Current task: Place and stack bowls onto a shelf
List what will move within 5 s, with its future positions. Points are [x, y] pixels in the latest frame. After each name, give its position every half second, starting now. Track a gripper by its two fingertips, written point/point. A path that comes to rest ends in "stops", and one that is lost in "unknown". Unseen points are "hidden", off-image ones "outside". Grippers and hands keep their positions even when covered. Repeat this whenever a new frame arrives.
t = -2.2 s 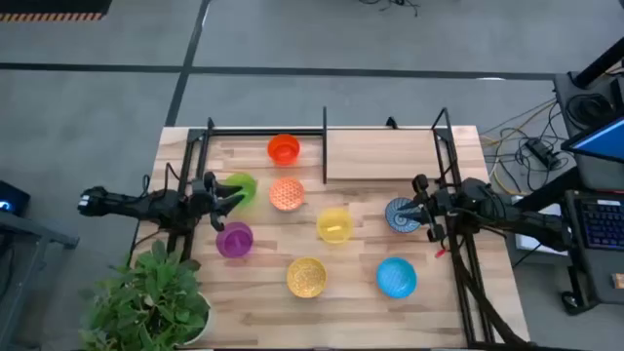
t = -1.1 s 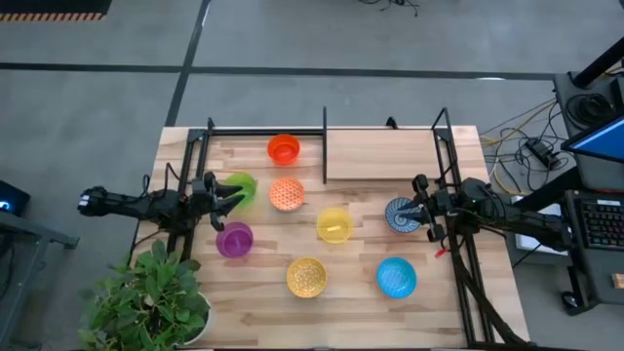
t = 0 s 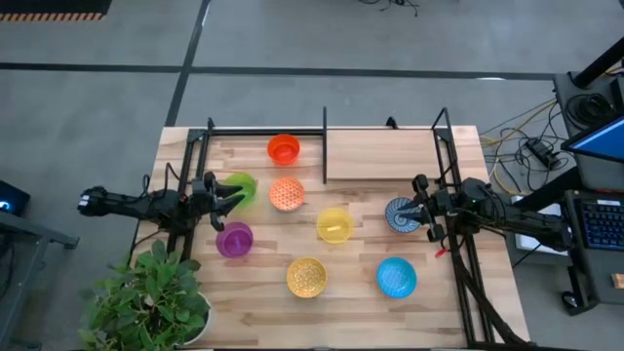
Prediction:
green plastic bowl: [240, 189] [240, 189] [240, 189] [240, 189] [240, 189] [240, 189] [240, 189] [240, 189] [240, 189] [242, 184] [251, 176]
robot's left gripper: [243, 189]/[245, 196] [243, 188]/[244, 194] [230, 167]/[231, 171] [242, 170]/[245, 173] [217, 180]/[225, 181] [227, 192]/[234, 192] [228, 182]/[235, 181] [228, 178]/[236, 178] [222, 181]/[229, 182] [226, 181]/[227, 181] [236, 172]/[236, 172]
robot's right gripper: [396, 216]/[395, 213] [396, 216]/[395, 212] [400, 208]/[398, 204] [399, 178]/[399, 175] [381, 177]/[382, 174] [372, 182]/[373, 179] stops

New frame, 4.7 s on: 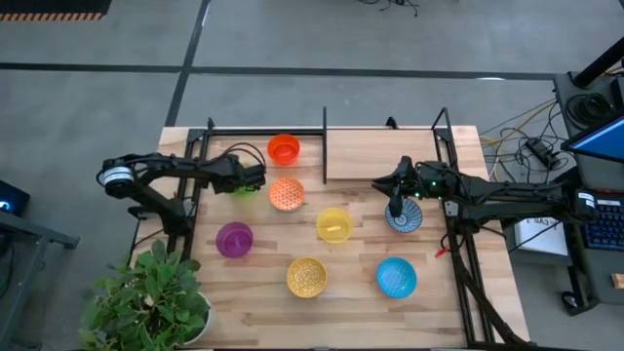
green plastic bowl: [243, 181] [256, 173] [273, 171] [291, 167] [311, 162] [331, 156] [341, 157] [350, 159] [353, 162] stops
robot's left gripper: [228, 179]/[228, 179] [241, 168]/[241, 168] [257, 173]/[257, 173] [277, 157]/[277, 157] [289, 148]/[289, 148] [316, 145]/[316, 145] [336, 148]/[336, 148] [335, 147]/[335, 147] [336, 146]/[336, 146] [339, 150]/[339, 150] [340, 153]/[340, 153]

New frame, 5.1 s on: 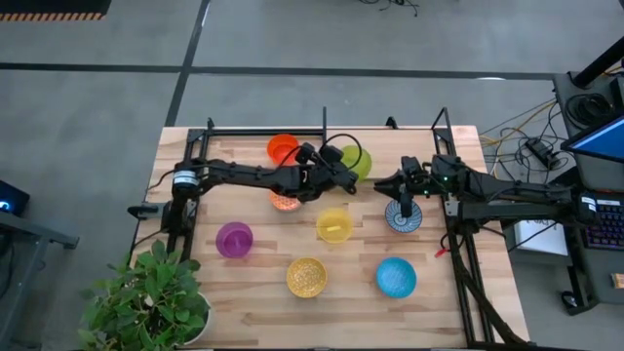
green plastic bowl: [353, 164] [354, 162] [354, 164] [351, 164] [346, 177] [342, 201] [342, 202] [342, 203] [342, 204] [345, 193] [354, 164]
translucent yellow bowl: [334, 225] [334, 225] [334, 225] [334, 225] [334, 229] [333, 235] [333, 236] [333, 238] [332, 239] [331, 243] [331, 244]
robot's left gripper: [339, 152]/[339, 152] [339, 151]/[339, 151] [339, 153]/[339, 153] [337, 150]/[339, 151] [338, 148]/[340, 149] [340, 150]/[343, 151] [348, 169]/[350, 172] [330, 182]/[332, 186] [321, 182]/[323, 185] stops
robot's right gripper: [375, 188]/[375, 185] [375, 189]/[375, 186] [375, 190]/[375, 186] [375, 189]/[375, 186] [375, 189]/[375, 186] [375, 195]/[375, 192] [361, 195]/[364, 191] [356, 199]/[360, 196] [355, 198]/[358, 195] [354, 187]/[354, 187] [368, 147]/[368, 147]

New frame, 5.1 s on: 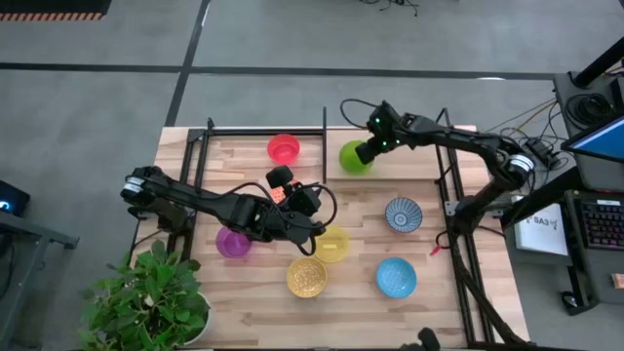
red plastic bowl: [284, 149] [284, 149] [284, 149] [284, 149] [284, 149] [284, 149] [284, 149] [284, 149] [288, 145] [300, 108] [326, 102]
robot's left gripper: [318, 182]/[320, 186] [318, 182]/[320, 185] [320, 157]/[322, 160] [305, 122]/[307, 124] [279, 135]/[281, 137] [276, 140]/[278, 142] [269, 133]/[275, 138] [271, 140]/[276, 144] [276, 141]/[276, 141] [288, 102]/[288, 102] [320, 85]/[320, 85]
robot's right gripper: [367, 148]/[367, 148] [363, 146]/[366, 143] [373, 139]/[378, 135] [390, 159]/[393, 154] [390, 164]/[393, 159] [388, 171]/[390, 166] [388, 175]/[390, 170] [388, 175]/[390, 171] [388, 175]/[390, 171] [392, 183]/[393, 179] [395, 182]/[397, 178]

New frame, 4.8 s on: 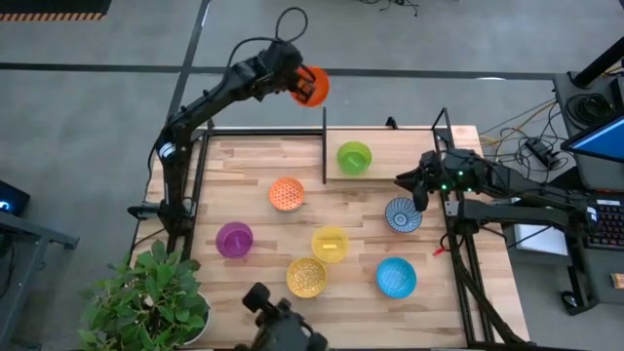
green plastic bowl: [354, 158] [354, 158] [354, 158] [354, 158] [354, 158] [353, 157] [352, 156] [352, 154] [351, 150] stops
red plastic bowl: [309, 86] [345, 120] [350, 131] [354, 142] [351, 147] [351, 152] [352, 154] [352, 152] [351, 147] stops
robot's left gripper: [297, 77]/[297, 77] [336, 106]/[336, 106] [349, 127]/[349, 127] [346, 130]/[346, 130] [346, 131]/[346, 131] [345, 131]/[348, 135] [348, 139]/[350, 144] [346, 158]/[347, 163] [315, 177]/[315, 184] [284, 186]/[284, 193] [280, 188]/[280, 195]
robot's right gripper: [395, 182]/[396, 178] [395, 182]/[397, 179] [395, 182]/[397, 179] [395, 182]/[397, 179] [395, 182]/[397, 179] [395, 182]/[397, 178] [383, 183]/[384, 180] [355, 180]/[356, 178] [350, 164]/[351, 162] [360, 180]/[361, 177] [406, 197]/[410, 195]

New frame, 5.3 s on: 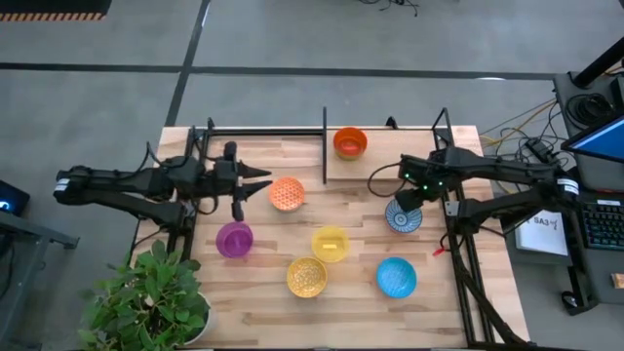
blue and white patterned bowl: [404, 214] [404, 214] [393, 213] [387, 198] [388, 166] [399, 153] stops
robot's right gripper: [413, 204]/[421, 200] [407, 205]/[414, 201] [402, 204]/[403, 203] [391, 195]/[392, 195] [400, 157]/[400, 157] [411, 145]/[411, 145] [411, 141]/[412, 141] [411, 136]/[417, 133] [406, 159]/[412, 156] [402, 216]/[407, 209] [396, 262]/[398, 253]

